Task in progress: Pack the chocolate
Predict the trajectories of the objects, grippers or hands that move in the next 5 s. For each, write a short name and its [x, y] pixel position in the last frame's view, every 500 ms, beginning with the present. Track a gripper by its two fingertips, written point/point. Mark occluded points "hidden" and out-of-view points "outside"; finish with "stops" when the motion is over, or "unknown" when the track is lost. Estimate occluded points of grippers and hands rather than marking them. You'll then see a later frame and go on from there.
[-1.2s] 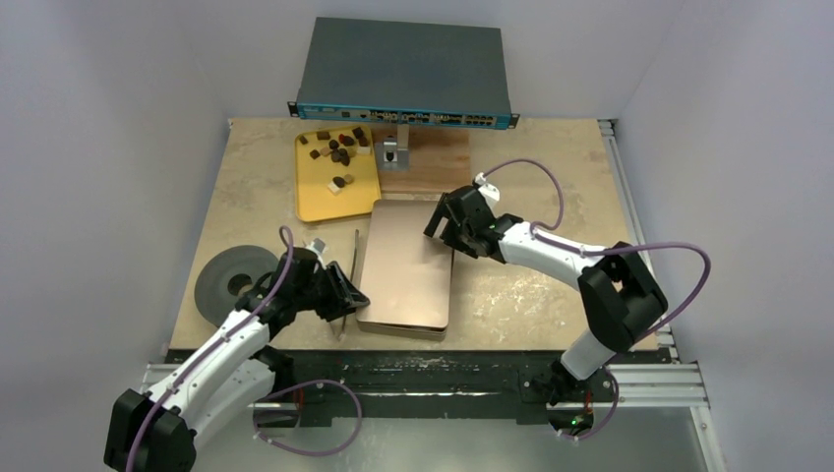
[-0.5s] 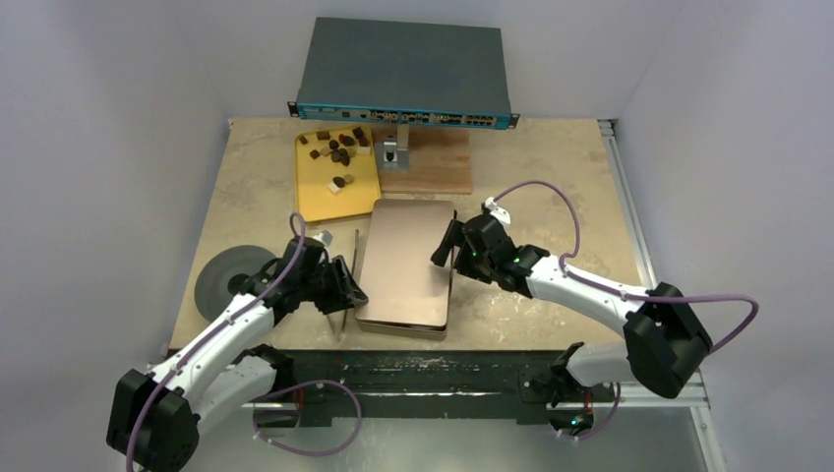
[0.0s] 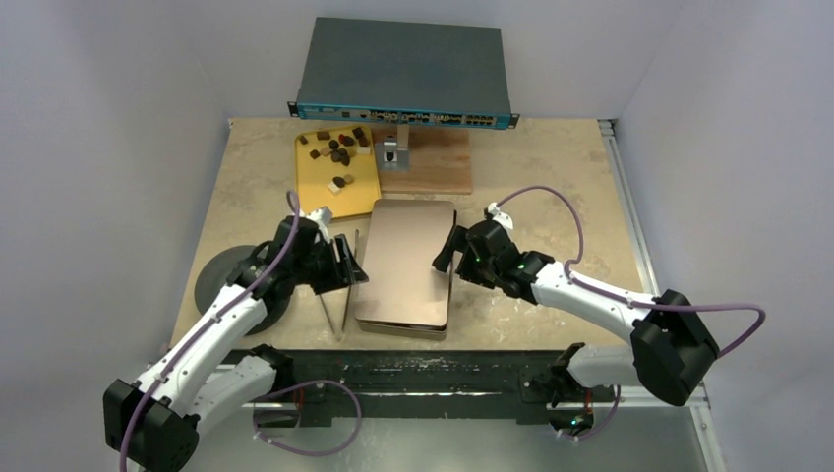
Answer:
robot's left gripper: [347, 283]/[366, 278] [347, 237]/[354, 234] [357, 223]/[363, 220] [364, 223]/[369, 221] [372, 224]/[377, 221] [374, 223]/[379, 221] [373, 226]/[378, 223] [371, 227]/[376, 225] [363, 230]/[370, 227] [344, 276]/[359, 269] [348, 311]/[366, 301]
robot's right gripper: [435, 262]/[468, 274] [442, 236]/[471, 250] [439, 224]/[464, 237] [438, 221]/[459, 231] [438, 220]/[459, 230] [440, 220]/[458, 230] [444, 222]/[458, 229] [447, 223]/[456, 228] [448, 224]/[458, 229] [448, 229]/[459, 234] [445, 231]/[460, 237]

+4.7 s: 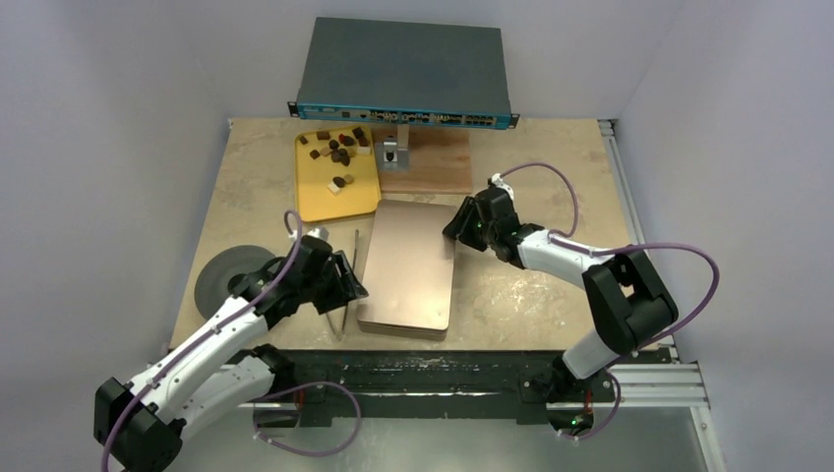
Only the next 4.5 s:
robot's left gripper: [347, 300]/[365, 292] [348, 321]/[366, 309] [357, 325]/[369, 312] [361, 323]/[371, 313] [365, 322]/[373, 314] [368, 320]/[375, 313] [366, 319]/[374, 313] [364, 319]/[373, 313] [362, 318]/[371, 312] [348, 290]/[366, 286]
robot's right gripper: [445, 231]/[460, 237] [446, 230]/[461, 236] [444, 219]/[462, 225] [435, 195]/[454, 201] [442, 198]/[461, 203] [452, 211]/[474, 217] [442, 260]/[467, 264] [445, 304]/[467, 307] [448, 309]/[466, 314] [452, 253]/[478, 260]

